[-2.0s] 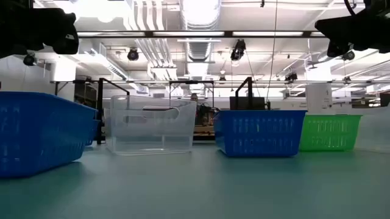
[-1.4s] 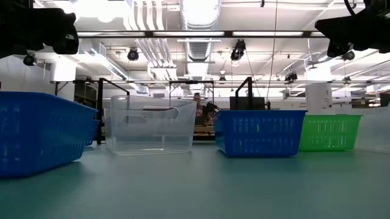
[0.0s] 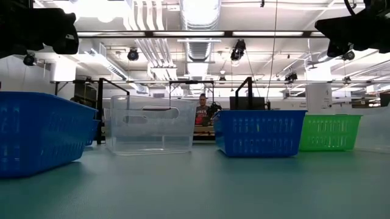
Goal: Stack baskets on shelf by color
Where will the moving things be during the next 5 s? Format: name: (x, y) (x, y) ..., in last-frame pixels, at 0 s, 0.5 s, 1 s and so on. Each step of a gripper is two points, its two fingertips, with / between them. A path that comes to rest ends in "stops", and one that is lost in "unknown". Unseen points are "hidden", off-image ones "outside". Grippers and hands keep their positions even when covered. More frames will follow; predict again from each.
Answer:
robot's left gripper: (74, 26)/(66, 24) (74, 26)/(66, 24) (74, 26)/(66, 24) (74, 26)/(66, 24) (74, 26)/(66, 24) (74, 26)/(66, 24) (74, 26)/(66, 24) (74, 22)/(66, 20) outside outside outside
robot's right gripper: (317, 34)/(317, 34) (317, 34)/(317, 34) (317, 34)/(317, 34) (317, 34)/(317, 34) (317, 34)/(317, 34) (317, 34)/(317, 34) (317, 30)/(317, 30) (319, 13)/(319, 13) (319, 13)/(319, 13) (310, 10)/(310, 10) outside

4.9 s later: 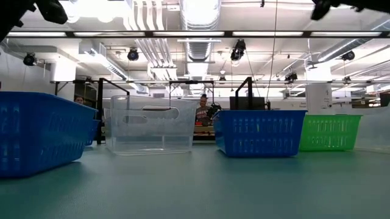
blue slotted basket: (259, 133) (259, 133) (259, 133) (259, 133) (259, 133) (259, 133) (257, 110) (242, 94) (220, 86) (219, 100) (221, 113)
robot's right gripper: outside outside (228, 19)/(228, 19) (258, 82)/(253, 85) (267, 116)/(259, 118) (250, 136)/(245, 136) (248, 120)/(248, 120) (216, 36)/(216, 36) (195, 64)/(195, 64) (208, 97)/(208, 97) (210, 112)/(210, 112)

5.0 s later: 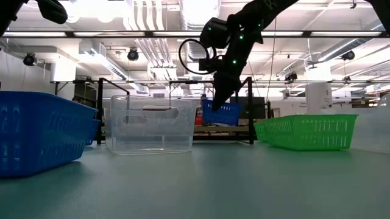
robot's left gripper: outside outside outside outside outside outside (268, 0)/outside (288, 53)/(295, 49) (312, 86)/(331, 83) (304, 113)/(322, 113) (312, 115)/(317, 115)
robot's right gripper: (210, 112)/(210, 112) (211, 112)/(212, 112) (213, 84)/(213, 84) (236, 19)/(233, 22) (265, 13)/(264, 14) outside/(294, 1) (308, 3)/(306, 4) outside outside (327, 2)/(325, 3) (327, 2)/(325, 3)

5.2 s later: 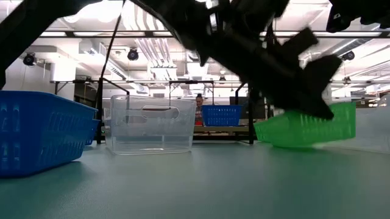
green slotted basket: (311, 125) (273, 58) (208, 39) (173, 79) (171, 98) (163, 110) (155, 116) stops
robot's left gripper: (318, 103)/(319, 103) (281, 14)/(281, 14) (189, 32)/(189, 32) (174, 72)/(174, 72) (173, 94)/(173, 94) (160, 103)/(160, 103) (155, 92)/(156, 92) (182, 81)/(184, 80) (177, 98)/(177, 98) (165, 104)/(165, 104) (178, 86)/(178, 86)
robot's right gripper: (327, 2)/(325, 3) (327, 4)/(325, 5) (328, 6)/(325, 7) (327, 9)/(325, 10) (327, 13)/(325, 14) stops

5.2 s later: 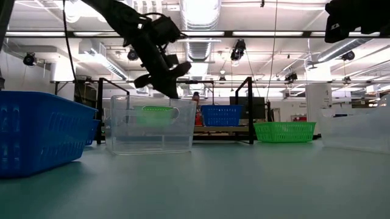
green slotted basket: (155, 116) (152, 116) (140, 116) (139, 116) (139, 116) (138, 116) (135, 116) stops
robot's left gripper: (173, 98)/(173, 98) (175, 107)/(175, 107) (158, 108)/(158, 108) (150, 92)/(150, 92) (135, 101)/(135, 101) (130, 106)/(130, 106) (128, 107)/(128, 107) (130, 96)/(130, 96) (142, 71)/(142, 71) outside outside
robot's right gripper: (327, 15)/(325, 17) (327, 15)/(325, 16) (327, 16)/(325, 17) (327, 16)/(325, 17) (327, 16)/(325, 17) (327, 16)/(325, 18) (327, 16)/(325, 18) (327, 16)/(325, 18) (327, 16)/(325, 18) (315, 8)/(311, 11) outside/(253, 2)

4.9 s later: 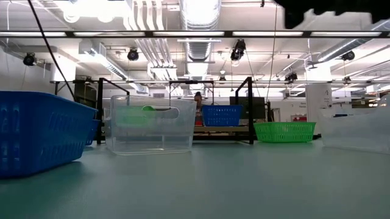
clear plastic bin: (151, 125) (151, 125) (151, 125) (151, 125) (154, 111) (162, 77) (173, 58) (176, 88) (176, 102) (175, 106) (174, 110)
robot's right gripper: outside outside/(201, 7) (170, 72)/(167, 76) (159, 104)/(157, 105) (156, 118)/(156, 118) (163, 43)/(163, 43) (171, 39)/(171, 39) (173, 81)/(173, 81) (171, 94)/(171, 94) (170, 102)/(170, 101) (175, 86)/(176, 84)

